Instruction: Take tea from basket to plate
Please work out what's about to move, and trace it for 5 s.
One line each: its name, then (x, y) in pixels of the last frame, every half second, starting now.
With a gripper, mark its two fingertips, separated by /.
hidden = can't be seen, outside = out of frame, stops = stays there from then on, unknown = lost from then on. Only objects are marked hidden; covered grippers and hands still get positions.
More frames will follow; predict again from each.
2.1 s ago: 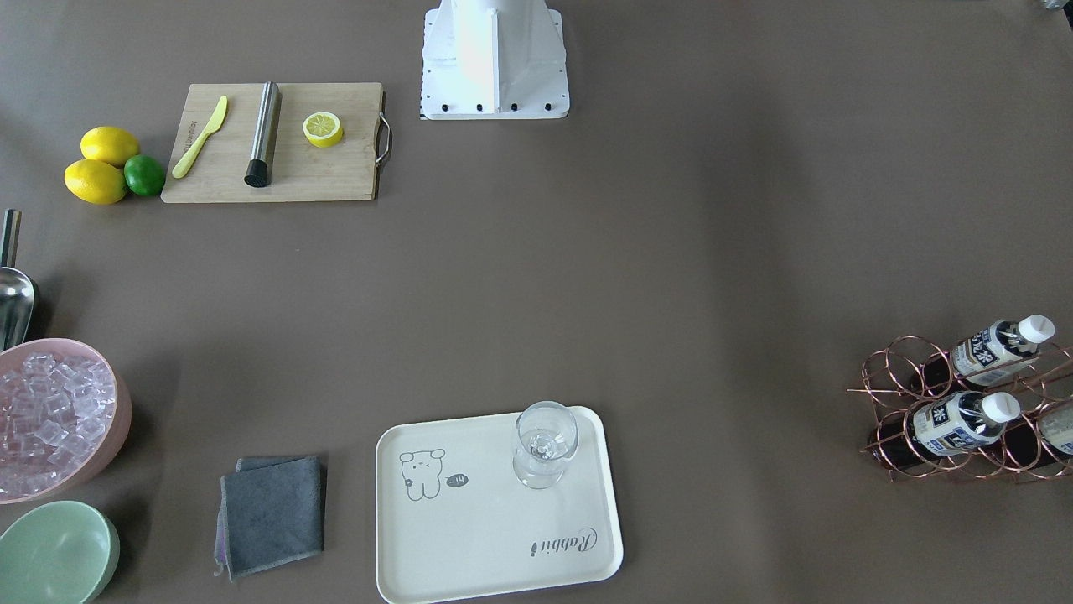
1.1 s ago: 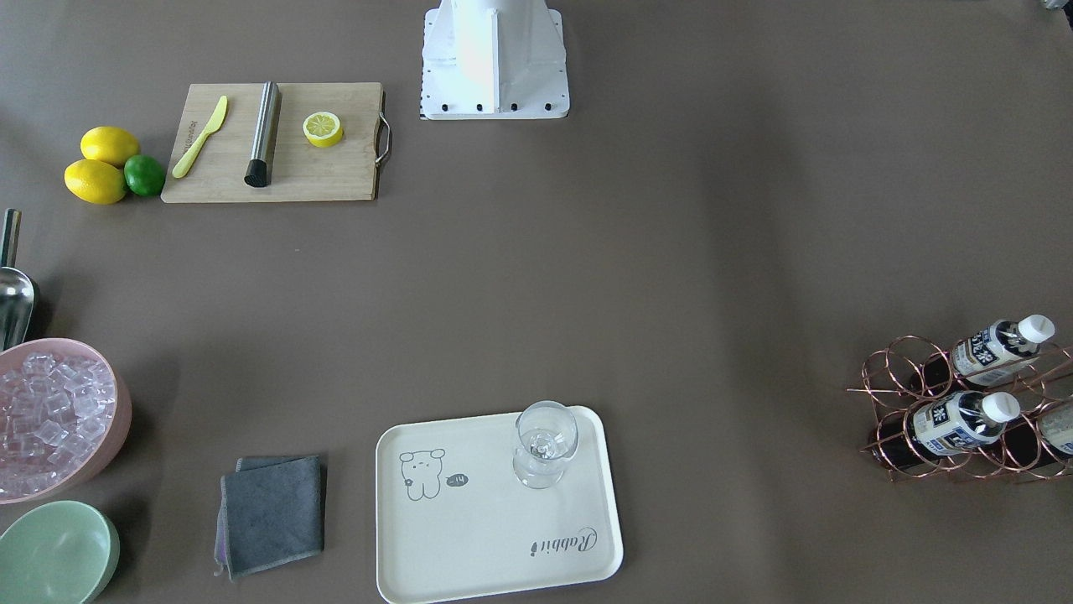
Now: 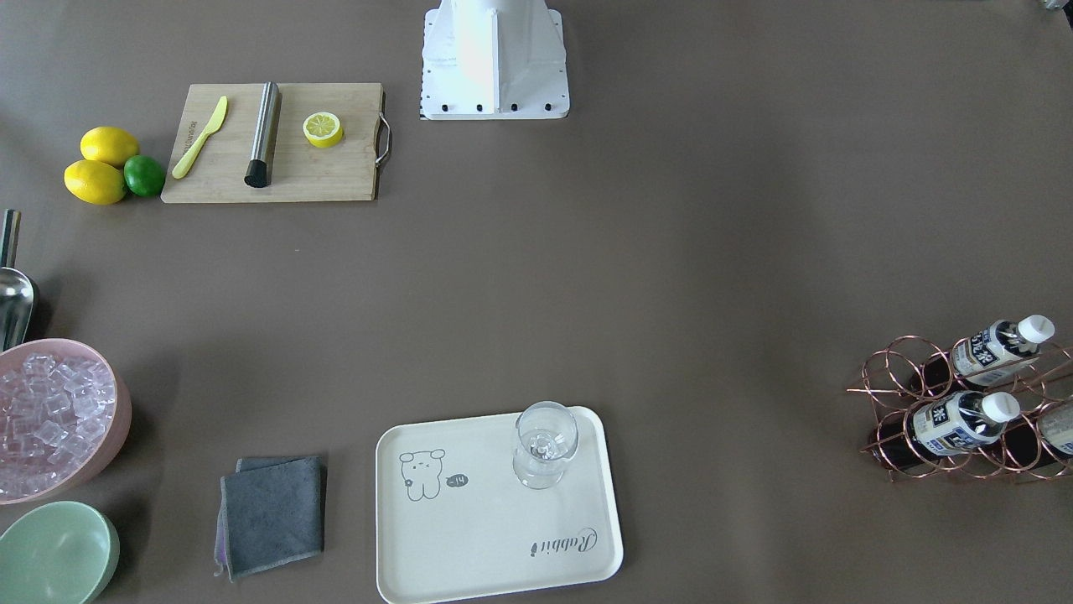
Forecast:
robot's right gripper: outside outside outside outside outside outside outside outside outside outside (46, 270)/outside

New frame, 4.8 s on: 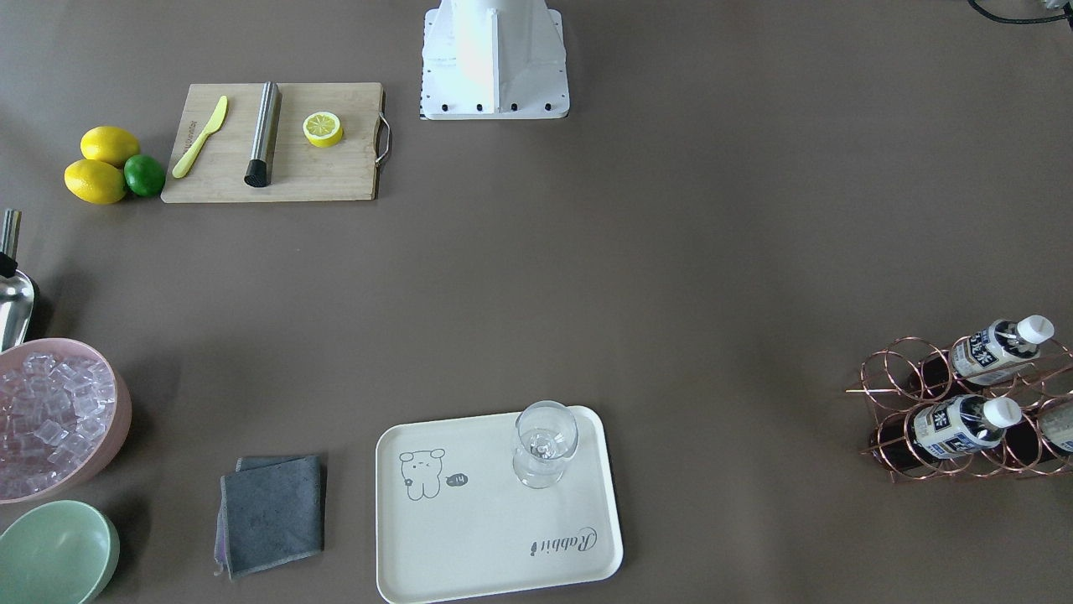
copper wire basket: (976, 409) (973, 394) (836, 323) (690, 247) (597, 206) (553, 197) (510, 188) (499, 188) stops
white-capped tea bottle: (944, 430) (947, 423) (800, 355) (641, 281) (541, 241) (496, 229) (451, 218) (440, 216) (435, 215) stops
white-capped tea bottle: (981, 357) (978, 340) (841, 277) (694, 210) (600, 174) (554, 167) (508, 160) (497, 160) (491, 161) stops
white-capped tea bottle: (1055, 430) (1056, 409) (918, 343) (768, 273) (672, 235) (623, 226) (574, 216) (563, 211) (558, 207) stops
robot's left gripper: outside outside (975, 220)/(984, 238) (753, 142)/(759, 159) (589, 92)/(593, 108) (543, 80)/(546, 95) (508, 99)/(510, 114) (495, 111)/(497, 126) (483, 104)/(485, 119) (481, 95)/(484, 109) (480, 89)/(482, 104)
robot's right gripper: outside (158, 255)/(100, 297) (322, 193)/(279, 253) (357, 189)/(321, 248) (345, 219)/(311, 273) (341, 225)/(309, 278) (342, 225)/(310, 278) (346, 223)/(315, 275) (347, 218)/(315, 270) (362, 179)/(329, 234) (395, 139)/(363, 194)

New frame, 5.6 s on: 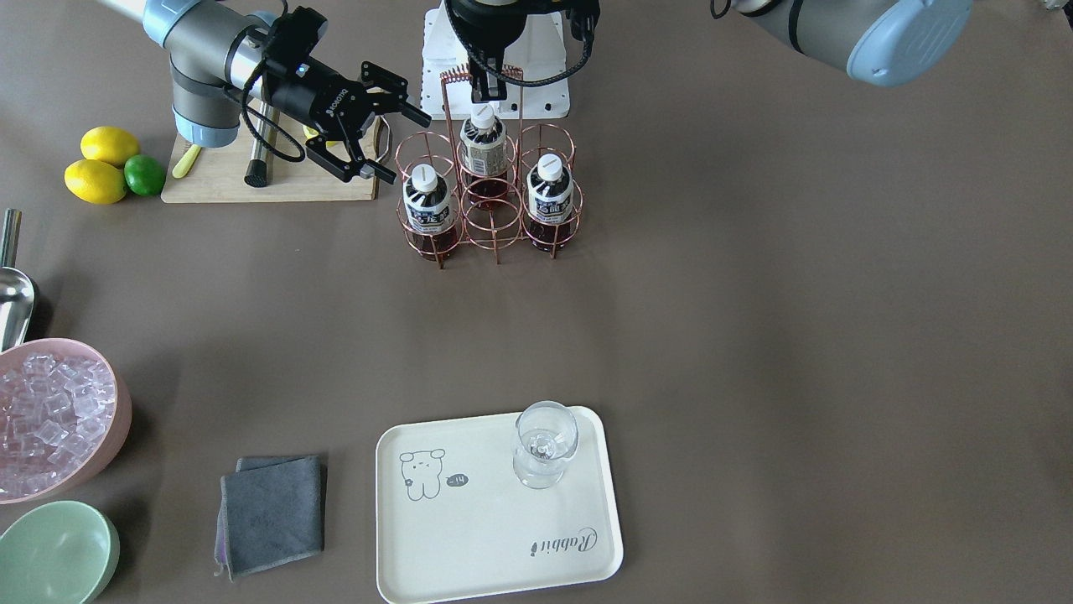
copper wire basket: (490, 185) (490, 185) (490, 185) (490, 185) (490, 185) (489, 184) (487, 184) (485, 183) (485, 183) (532, 196) (638, 225)
white-capped tea bottle: (429, 211) (429, 211) (429, 211) (429, 211) (428, 211) (426, 207) (417, 183) (408, 160) (404, 154) (398, 209) (388, 331)
white-capped tea bottle: (485, 156) (485, 156) (485, 156) (484, 155) (483, 155) (482, 154) (480, 154) (478, 153) (479, 153) (528, 164) (636, 190)
white-capped tea bottle: (550, 201) (550, 201) (550, 200) (549, 200) (549, 200) (548, 200) (547, 199) (545, 198) (546, 198) (599, 212) (719, 242)
robot's left gripper: (477, 86)/(480, 101) (476, 85)/(479, 99) (479, 85)/(481, 100) (479, 84)/(482, 99) (476, 81)/(478, 95) (475, 79)/(477, 93) (475, 76)/(477, 91) (481, 77)/(482, 92) (485, 72)/(487, 86) (486, 74)/(489, 88) (558, 74)/(562, 90)
robot's right gripper: (430, 124)/(397, 176) (438, 135)/(405, 185) (449, 147)/(417, 194) (447, 161)/(422, 197) (441, 176)/(428, 194) (436, 176)/(422, 194) (437, 147)/(422, 164) (430, 103)/(413, 122) (412, 108)/(394, 127) (374, 198)/(352, 217) (376, 314)/(350, 334)

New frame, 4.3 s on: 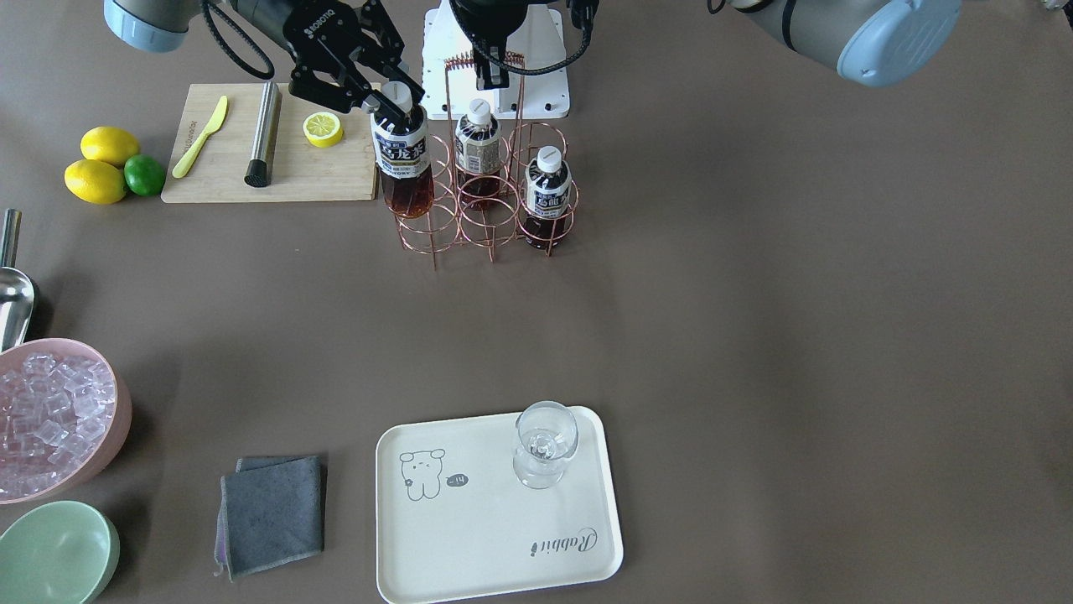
copper wire basket: (485, 183) (591, 212) (696, 242) (794, 279) (873, 332) (952, 386) (968, 403) (956, 401) stops
white-capped tea bottle: (402, 154) (392, 277) (382, 399) (382, 483) (402, 488) (422, 493) (430, 492) (432, 486) (436, 478) stops
white-capped tea bottle: (480, 153) (588, 178) (696, 204) (797, 239) (882, 295) (966, 350) (983, 364) (969, 359) stops
white-capped tea bottle: (547, 198) (666, 229) (785, 259) (888, 300) (960, 359) (1031, 419) (1049, 435) (1041, 431) stops
robot's left gripper: (485, 72)/(487, 86) (511, 78)/(514, 93) (663, 82)/(668, 99) (956, 149)/(962, 168) outside outside outside outside outside outside outside
robot's right gripper: (395, 149)/(375, 168) (373, 266)/(349, 284) (378, 385)/(350, 405) (386, 505)/(351, 527) (408, 538)/(373, 558) (425, 502)/(394, 520) (435, 484)/(405, 500) (436, 477)/(405, 495) (450, 449)/(376, 491) (459, 417)/(382, 465) (425, 374)/(356, 423)

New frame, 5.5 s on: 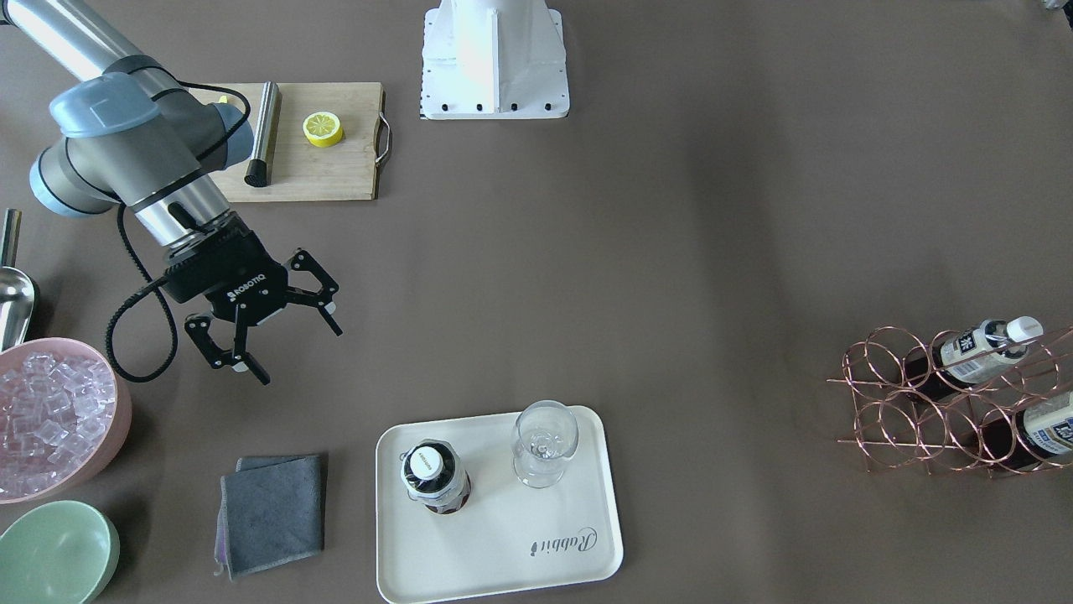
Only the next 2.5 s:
robot's left gripper: outside outside outside outside outside/(1071, 131) outside
robot's right gripper: (342, 338)/(276, 384) (154, 332)/(78, 364) (14, 292)/outside outside outside outside

